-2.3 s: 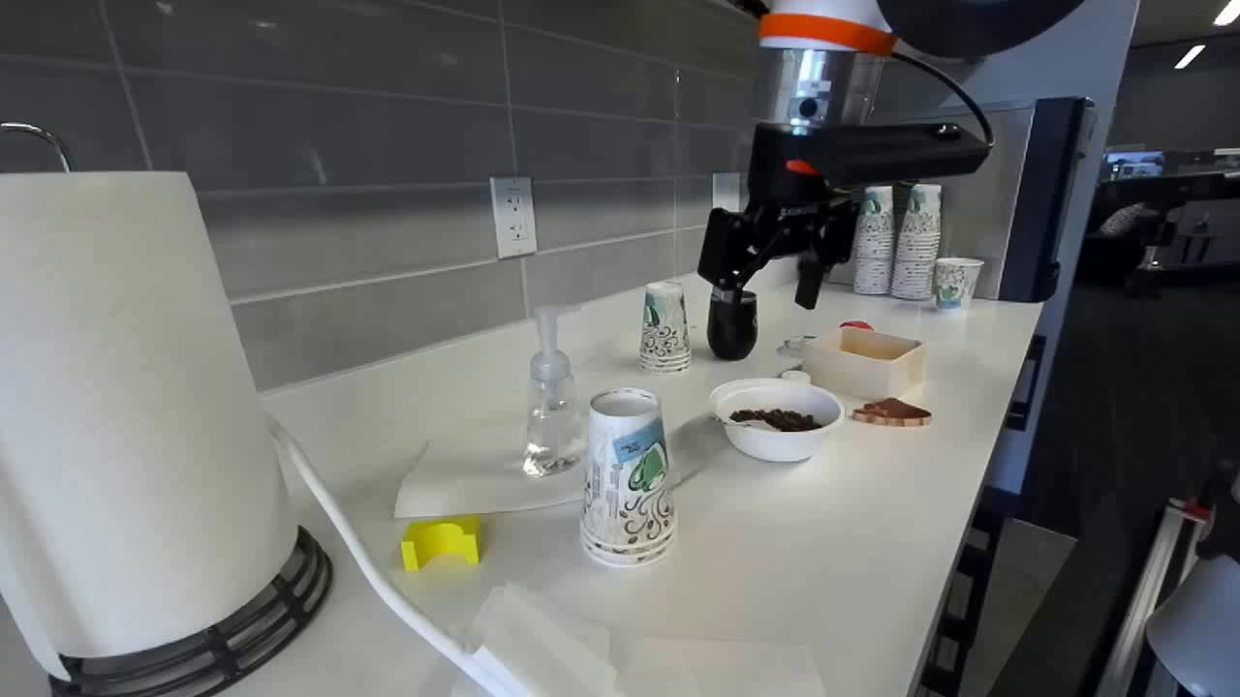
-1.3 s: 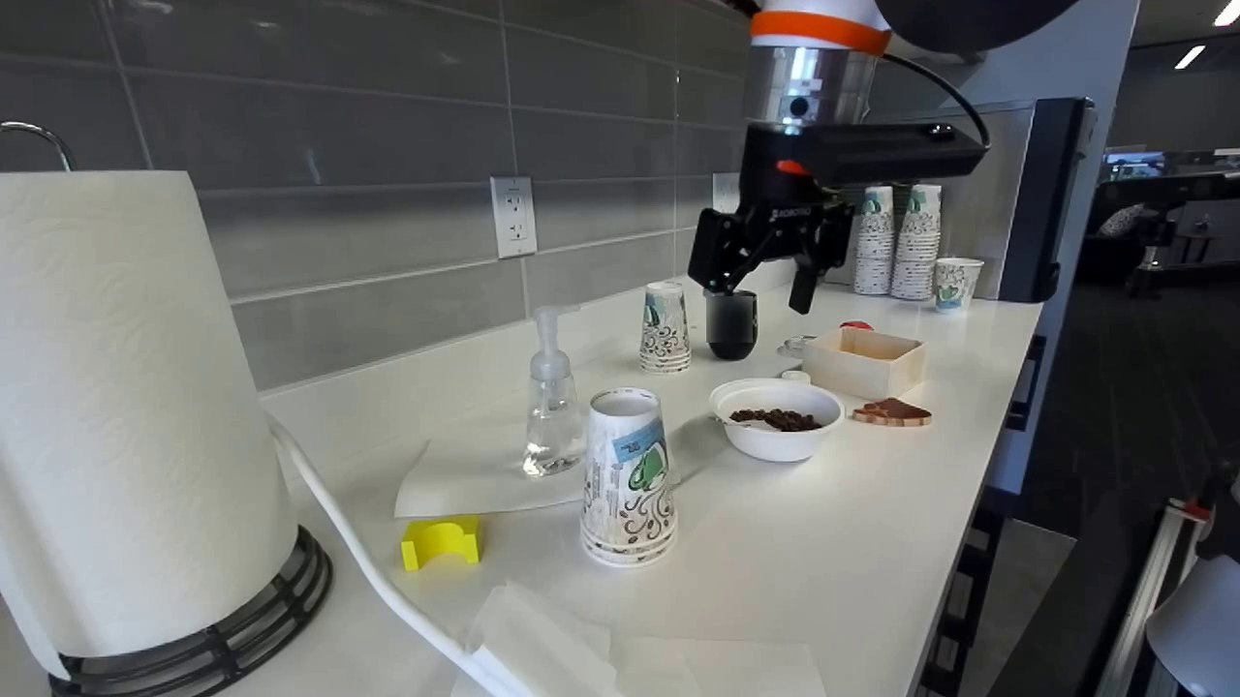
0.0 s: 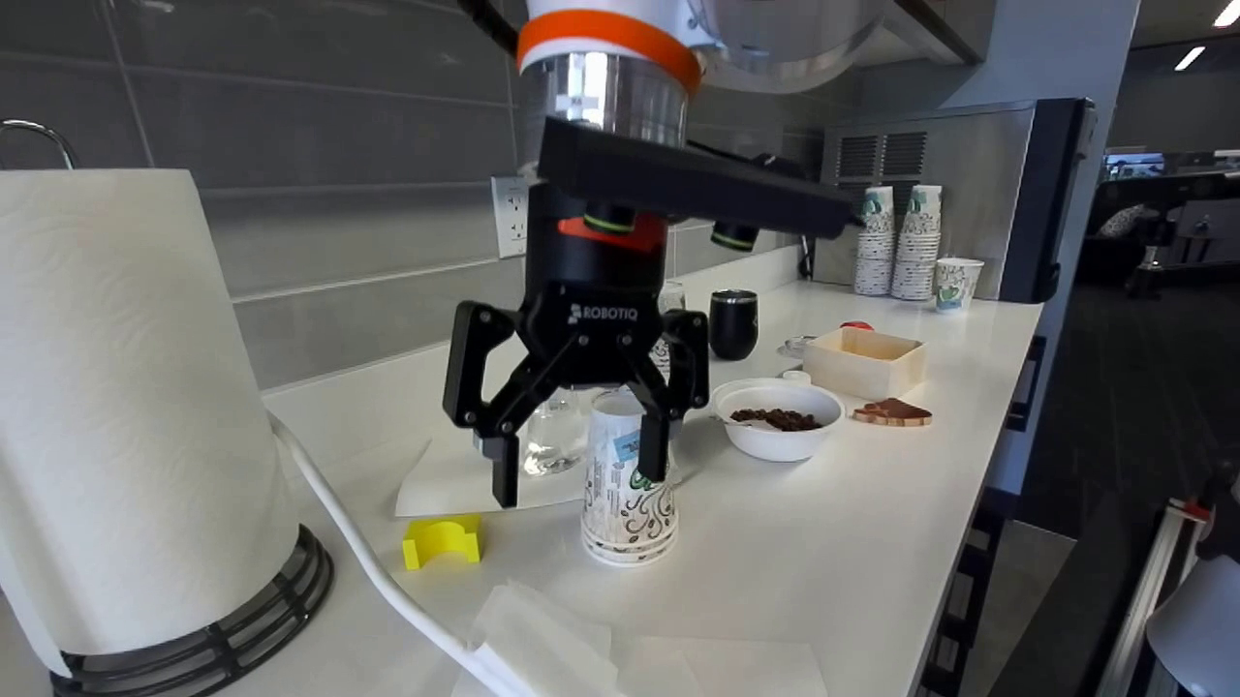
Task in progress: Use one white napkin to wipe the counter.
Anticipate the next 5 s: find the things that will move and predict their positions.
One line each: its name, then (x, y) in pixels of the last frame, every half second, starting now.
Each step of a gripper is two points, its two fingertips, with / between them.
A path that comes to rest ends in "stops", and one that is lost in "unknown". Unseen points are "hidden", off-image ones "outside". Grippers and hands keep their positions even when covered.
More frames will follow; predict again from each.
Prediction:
white napkin: (616, 678) (621, 679) (626, 680) (618, 676) (562, 651) (505, 625) (581, 608) (729, 580) (809, 541) (810, 518) (761, 528)
gripper: (647, 472)/(516, 495) (662, 575)/(526, 605) (649, 646)/(511, 665) (610, 695)/outside (558, 689)/(555, 689) (504, 611)/(502, 611) (557, 574)/(554, 574) (746, 569)/(743, 569) (806, 502)/(803, 502) (809, 500)/(807, 500) (764, 520)/(763, 519)

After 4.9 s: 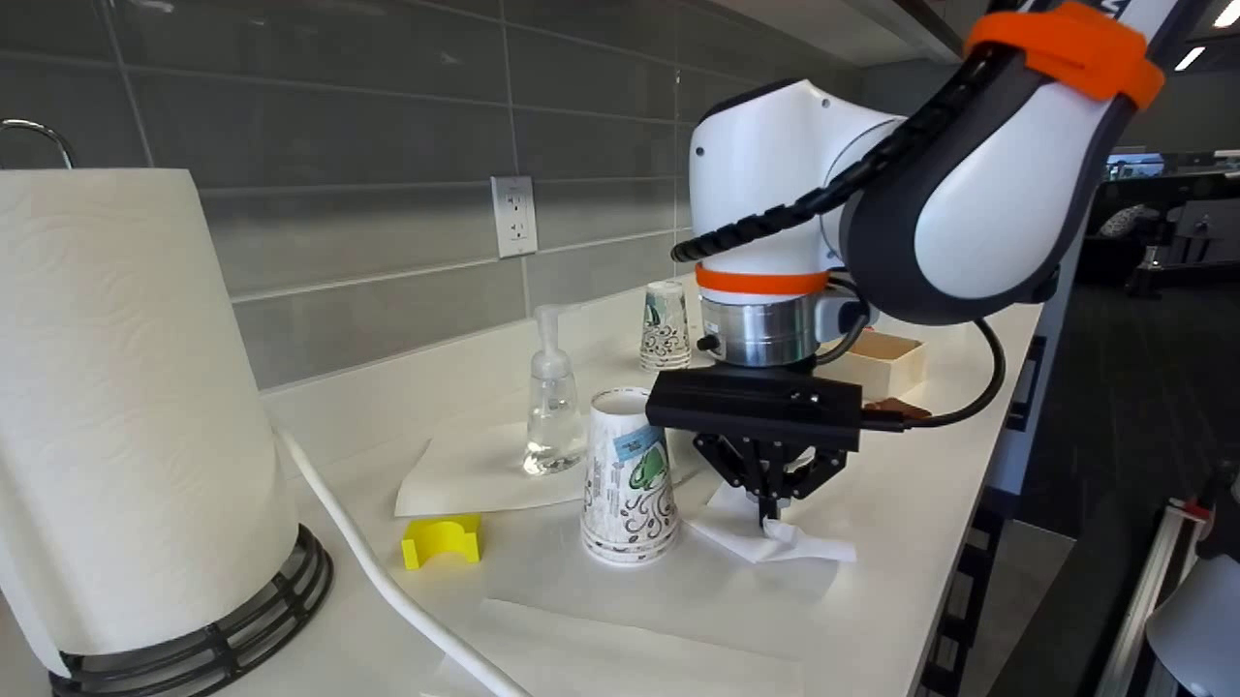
white napkin: (767, 529) (720, 521) (694, 538) (769, 544) (821, 519) (759, 512) (696, 523) (658, 542) (735, 538) (763, 519) (758, 502)
stack of patterned paper cups: (628, 478) (597, 487) (566, 501) (566, 501) (566, 501) (566, 501) (566, 501) (560, 505) stops
gripper: (770, 518)/(768, 518) (717, 519)/(716, 518) (692, 537)/(690, 536) (773, 550)/(771, 549) (823, 515)/(821, 515) (763, 496)/(761, 495) (695, 516)/(693, 515) (654, 534)/(652, 533) (724, 552)/(722, 552) (807, 510)/(805, 509) (757, 492)/(755, 491)

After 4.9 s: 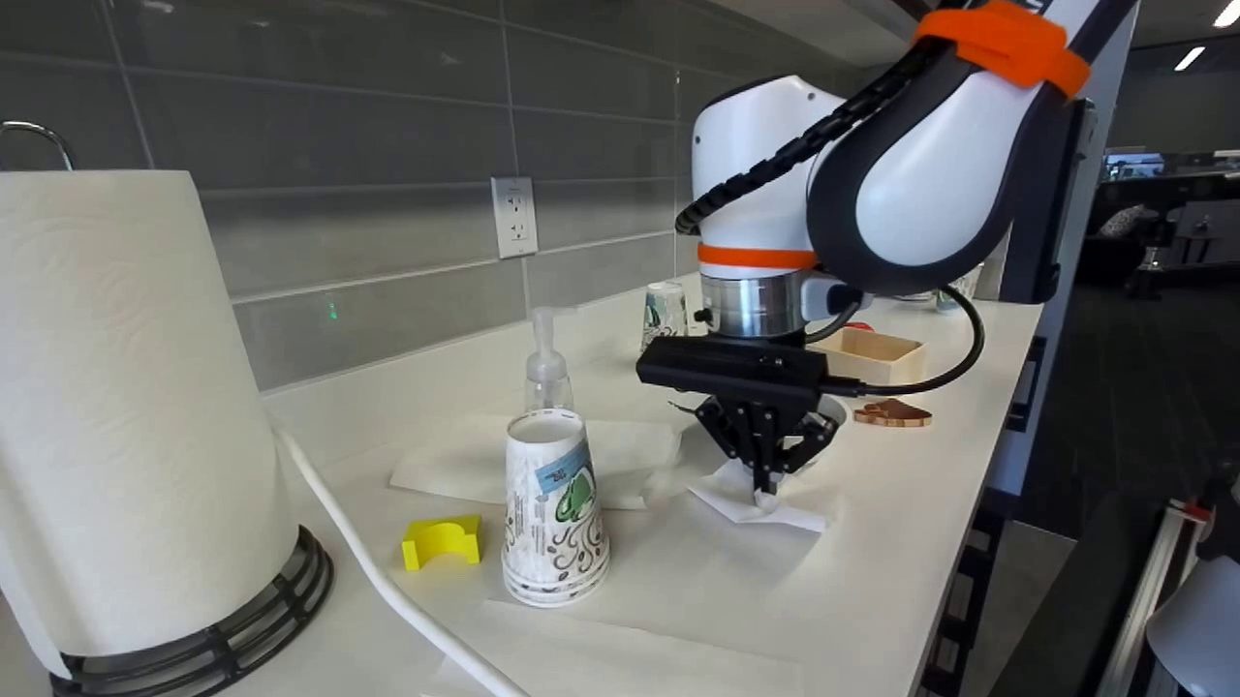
white napkin: (763, 501) (721, 506) (705, 521) (751, 534) (763, 522) (765, 504) (756, 511) (743, 532) (719, 535) (688, 521) (668, 513)
gripper: (766, 493)/(765, 493) (715, 499)/(714, 498) (700, 523)/(698, 522) (745, 539)/(743, 539) (810, 526)/(808, 526) (789, 498)/(787, 498) (741, 490)/(739, 490) (720, 531)/(718, 531) (745, 534)/(743, 534) (701, 499)/(698, 499) (649, 532)/(646, 532)

